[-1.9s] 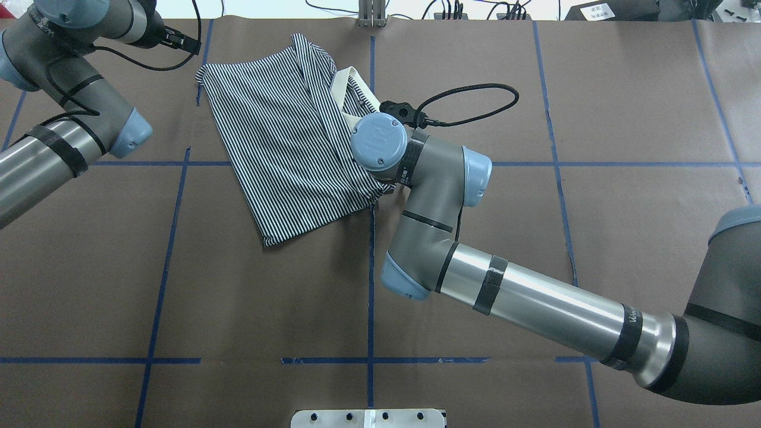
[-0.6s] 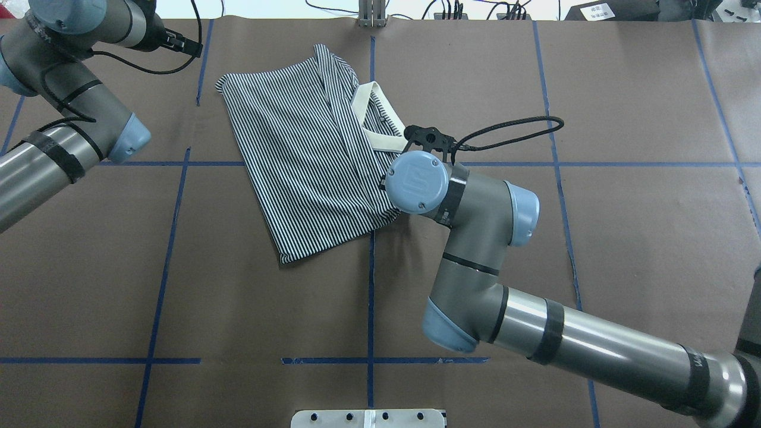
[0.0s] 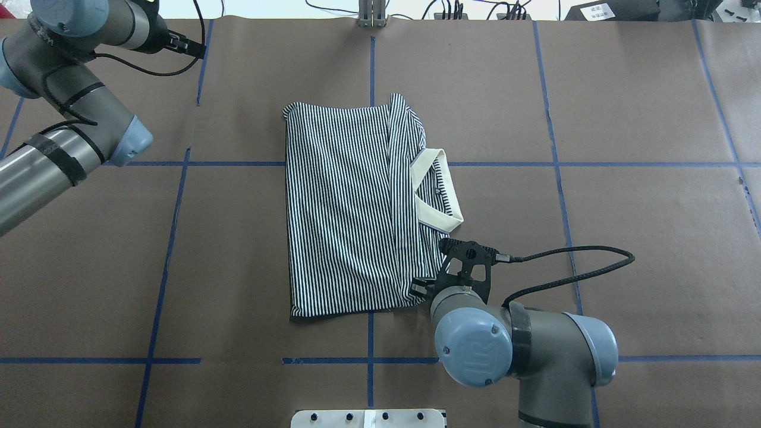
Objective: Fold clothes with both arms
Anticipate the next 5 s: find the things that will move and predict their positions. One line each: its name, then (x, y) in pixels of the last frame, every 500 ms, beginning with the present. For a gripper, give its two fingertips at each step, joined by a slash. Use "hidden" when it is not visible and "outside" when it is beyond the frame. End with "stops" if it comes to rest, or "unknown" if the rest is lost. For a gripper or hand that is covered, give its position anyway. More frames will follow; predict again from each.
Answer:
robot's left gripper: (162, 36)/(201, 51) (163, 36)/(202, 52) (166, 39)/(205, 55) (169, 43)/(208, 58) (170, 45)/(209, 60) (167, 48)/(206, 63) (166, 49)/(205, 63) (166, 51)/(205, 65) (167, 53)/(206, 67) (170, 56)/(209, 70) (174, 57)/(212, 71)
robot's right gripper: (442, 280)/(443, 280) (447, 306)/(449, 307) (423, 308)/(456, 307) (407, 313)/(452, 296) (408, 317)/(438, 299) (409, 322)/(433, 305) (407, 322)/(427, 307) (408, 318)/(422, 307) (410, 313)/(418, 307) (412, 305)/(412, 305) (423, 301)/(424, 301)

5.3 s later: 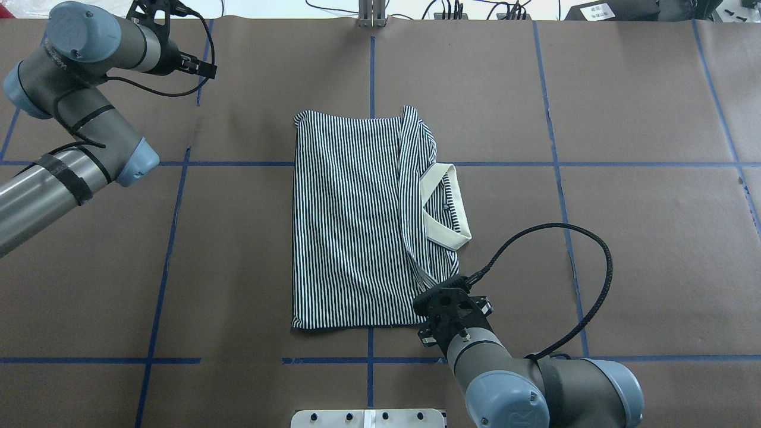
robot's left gripper: (174, 58)/(212, 71) (175, 58)/(213, 72) (178, 62)/(216, 76) (183, 66)/(221, 80) (194, 72)/(231, 84) stops
robot's right gripper: (443, 302)/(443, 302) (463, 323)/(465, 323) (448, 325)/(471, 321) (421, 289)/(467, 276) (408, 274)/(441, 262) (420, 286)/(436, 278) (425, 298)/(436, 292) (431, 299)/(442, 293) (437, 295)/(437, 295) (463, 294)/(464, 294) (471, 303)/(475, 302)

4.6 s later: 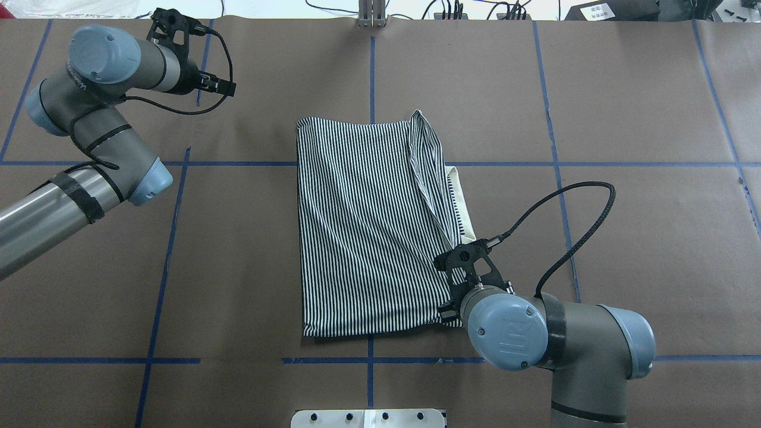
robot's left gripper: (195, 77)/(232, 89) (195, 77)/(232, 90) (211, 85)/(248, 95) (251, 152)/(288, 150) (288, 246)/(321, 232) (303, 286)/(320, 276) (307, 331)/(326, 322) (309, 344)/(328, 335) stops
robot's right gripper: (467, 295)/(468, 295) (468, 304)/(476, 302) (443, 272)/(481, 267) (452, 217)/(497, 222) (468, 180)/(510, 196) stops

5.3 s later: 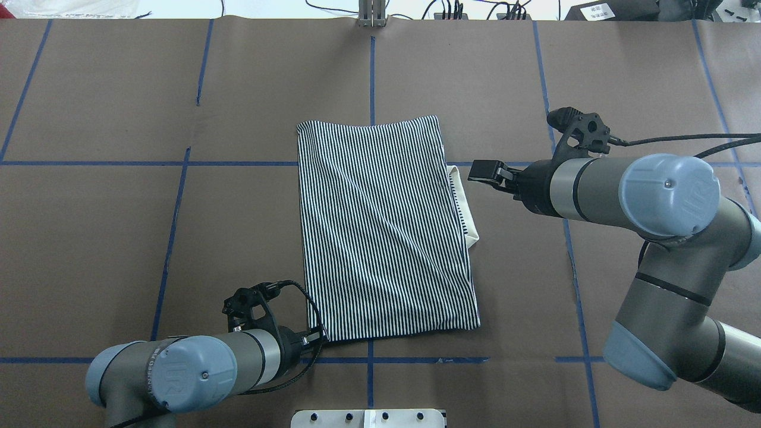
robot's left gripper: (309, 342)/(324, 336) (312, 340)/(323, 336) (318, 337)/(319, 337) (321, 334)/(322, 334) (326, 333)/(327, 332) stops
robot's right gripper: (472, 175)/(513, 193) (472, 175)/(513, 193) (472, 175)/(513, 193) (454, 170)/(491, 196) (431, 227)/(464, 250) (423, 280)/(455, 299) (429, 293)/(458, 310) (433, 303)/(461, 319) (434, 307)/(462, 322) (436, 309)/(462, 323) (443, 310)/(450, 314)

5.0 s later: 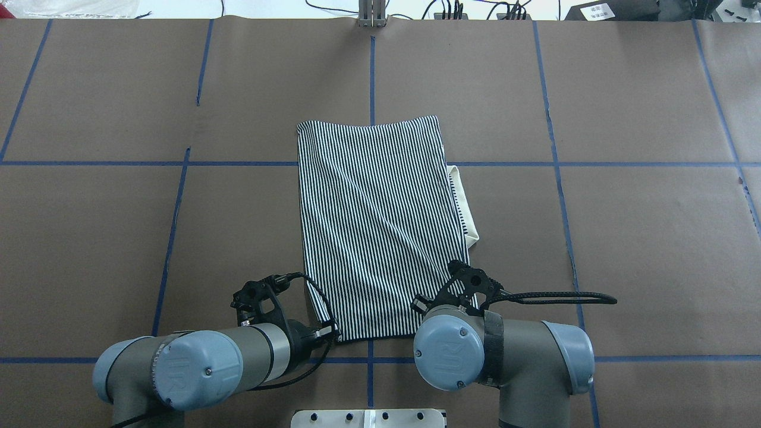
striped shirt with cream collar: (384, 231) (384, 231) (384, 231) (384, 231) (384, 231) (385, 231) (386, 231) (384, 233) (381, 246) (379, 251) (378, 241)
robot's left gripper: (330, 332)/(330, 332) (330, 332)/(331, 332) (330, 332)/(331, 332) (330, 333)/(330, 332) (330, 333)/(330, 333) (330, 334)/(330, 333) (331, 334)/(331, 334) (336, 328)/(337, 328) (322, 333)/(323, 333) (313, 273)/(313, 273) (307, 206)/(308, 206)
robot's right gripper: (443, 310)/(451, 315) (442, 305)/(453, 311) (434, 299)/(471, 316) (432, 302)/(473, 321) (437, 306)/(470, 322) (440, 307)/(463, 320) (448, 310)/(450, 311) (436, 300)/(437, 301) (450, 298)/(452, 300) (445, 275)/(447, 276) (423, 221)/(425, 222)

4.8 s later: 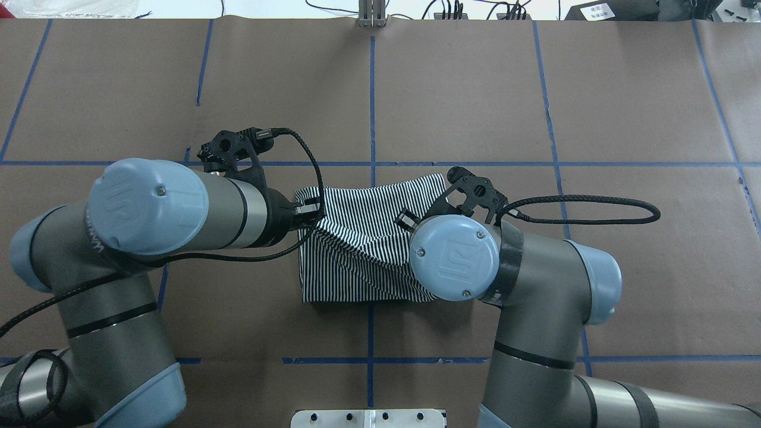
striped shirt with cream collar: (378, 243) (379, 237) (380, 233) (380, 230) (380, 229) stops
robot's left gripper: (308, 222)/(308, 222) (307, 190)/(308, 189) (303, 189)/(303, 189) (296, 189)/(307, 187) (277, 178)/(316, 176) (275, 176)/(318, 174) (273, 174)/(316, 171) (243, 148)/(285, 153) (234, 142)/(276, 148) (236, 146)/(278, 151) (267, 170)/(309, 173)
robot's right gripper: (430, 236)/(431, 238) (411, 200)/(413, 201) (414, 185)/(415, 186) (411, 176)/(417, 179) (372, 168)/(408, 178) (364, 204)/(407, 201) (370, 216)/(412, 208) (373, 207)/(415, 199) (375, 175)/(416, 170) (382, 119)/(424, 118) (386, 94)/(429, 96)

